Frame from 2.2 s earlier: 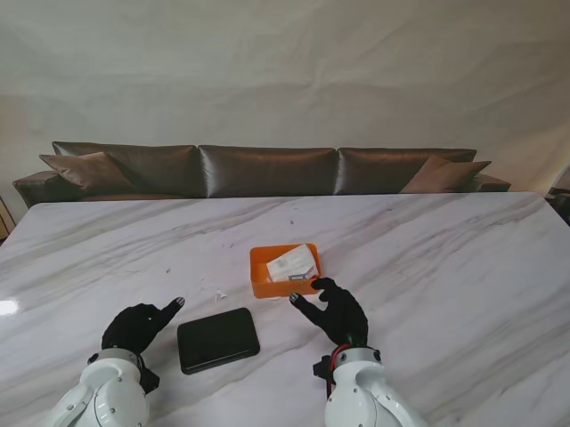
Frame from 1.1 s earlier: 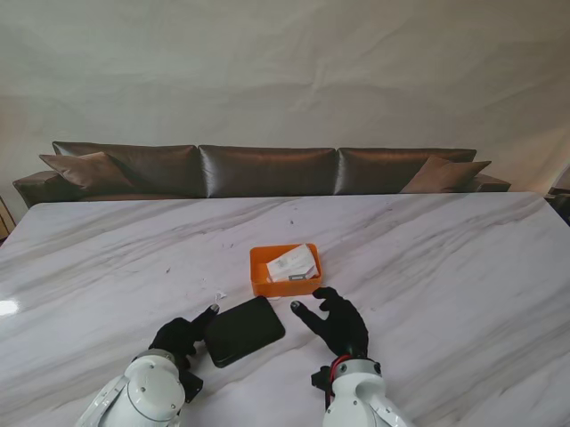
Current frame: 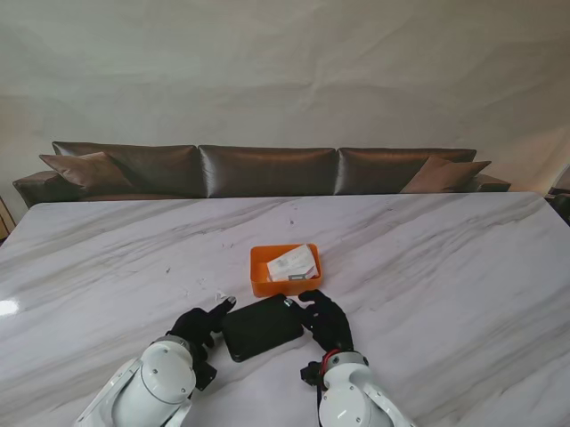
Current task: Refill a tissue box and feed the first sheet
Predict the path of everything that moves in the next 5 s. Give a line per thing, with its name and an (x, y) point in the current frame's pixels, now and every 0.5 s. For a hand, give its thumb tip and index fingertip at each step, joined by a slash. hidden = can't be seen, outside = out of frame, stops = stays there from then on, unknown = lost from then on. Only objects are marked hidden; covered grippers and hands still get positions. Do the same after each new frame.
dark green lid: (262, 327) (263, 328) (270, 331) (282, 330) (283, 328) (284, 327) stops
left robot hand: (232, 300)/(219, 326) (239, 296)/(222, 321) (251, 292)/(233, 314) (261, 289)/(245, 314) (244, 284)/(235, 313) (232, 278)/(232, 313) (235, 273)/(241, 311) (244, 269)/(249, 307) (248, 265)/(253, 303) stops
right robot hand: (287, 302)/(300, 297) (280, 308)/(293, 302) (284, 314)/(298, 308) (298, 306)/(312, 303) (308, 296)/(325, 313) (315, 293)/(331, 319) (316, 296)/(327, 321) (317, 290)/(326, 317) (316, 284)/(325, 313) stops

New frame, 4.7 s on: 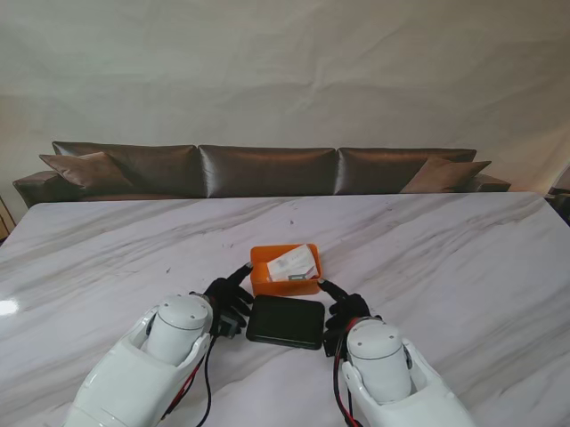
dark green lid: (286, 322) (284, 324) (283, 325) (280, 327) (276, 329) (274, 328) (273, 321) (273, 313) (275, 298) (277, 285) (279, 274)
left robot hand: (250, 264)/(254, 302) (250, 266)/(253, 302) (250, 268)/(251, 304) (249, 269)/(249, 305) (248, 269)/(246, 306) (248, 269)/(244, 304) (248, 262)/(243, 297) (249, 252)/(243, 287) (252, 237)/(244, 273) (256, 227)/(246, 262) (259, 216)/(249, 252)
right robot hand: (320, 282)/(330, 310) (316, 284)/(324, 312) (314, 285)/(323, 313) (310, 286)/(320, 315) (305, 288)/(316, 317) (301, 286)/(313, 315) (300, 281)/(313, 309) (299, 273)/(314, 301) (300, 260)/(316, 288) (301, 245)/(317, 273) (302, 233)/(318, 262)

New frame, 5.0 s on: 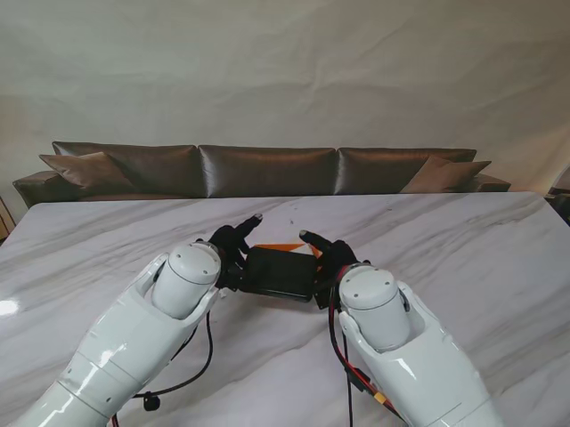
dark green lid: (279, 274) (283, 263) (286, 260) stops
left robot hand: (259, 216)/(249, 252) (266, 206)/(254, 241) (269, 206)/(255, 240) (266, 208)/(253, 241) (268, 209)/(254, 242) (270, 209)/(255, 242) (268, 210)/(253, 243) stops
right robot hand: (302, 233)/(318, 262) (305, 223)/(322, 252) (304, 217)/(323, 245) (302, 212)/(320, 240) (305, 211)/(321, 239) (307, 209)/(321, 238) (306, 209)/(319, 238) stops

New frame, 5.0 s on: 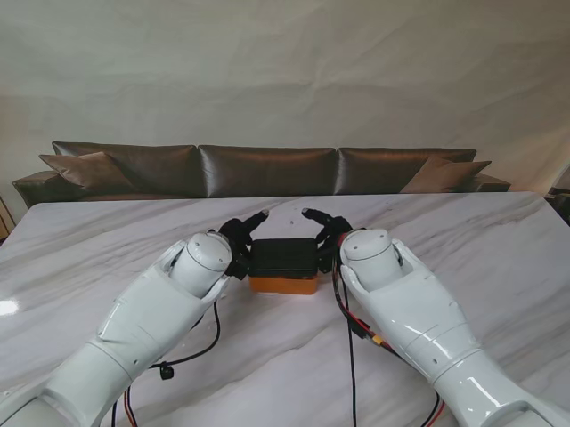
left robot hand: (266, 213)/(252, 243) (267, 213)/(253, 241) (265, 212)/(254, 238) (261, 213)/(253, 238) (258, 214)/(252, 238) (256, 215)/(252, 239) (253, 215)/(250, 238) (249, 220)/(244, 243) (245, 224)/(236, 242) (252, 229)/(243, 246) (259, 237)/(248, 252)
right robot hand: (304, 211)/(316, 241) (305, 212)/(318, 241) (308, 212)/(320, 242) (306, 213)/(319, 242) (305, 213)/(317, 242) (305, 213)/(317, 242) (309, 213)/(321, 242) (317, 224)/(328, 247) (317, 232)/(330, 251) (312, 245)/(324, 259) (309, 254)/(320, 264)

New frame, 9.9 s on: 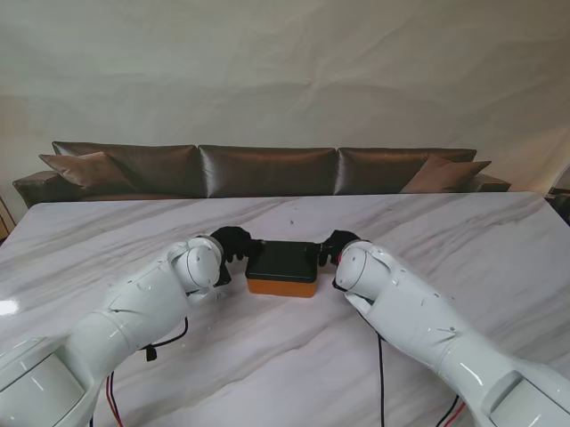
left robot hand: (264, 244)/(248, 257) (265, 245)/(250, 258) (265, 246)/(250, 258) (265, 246)/(250, 258) (265, 246)/(249, 258) (264, 247)/(249, 258) (263, 246)/(248, 257) (260, 242)/(248, 255) (259, 234)/(245, 251) (248, 250)/(234, 244) (248, 282)/(236, 258)
right robot hand: (306, 249)/(322, 264) (310, 245)/(323, 256) (313, 243)/(322, 250) (308, 250)/(317, 251) (303, 257)/(312, 252) (302, 258)/(312, 254) (301, 257)/(312, 255) (299, 252)/(314, 258) (306, 239)/(321, 251) (320, 254)/(339, 245) (321, 285)/(341, 267)

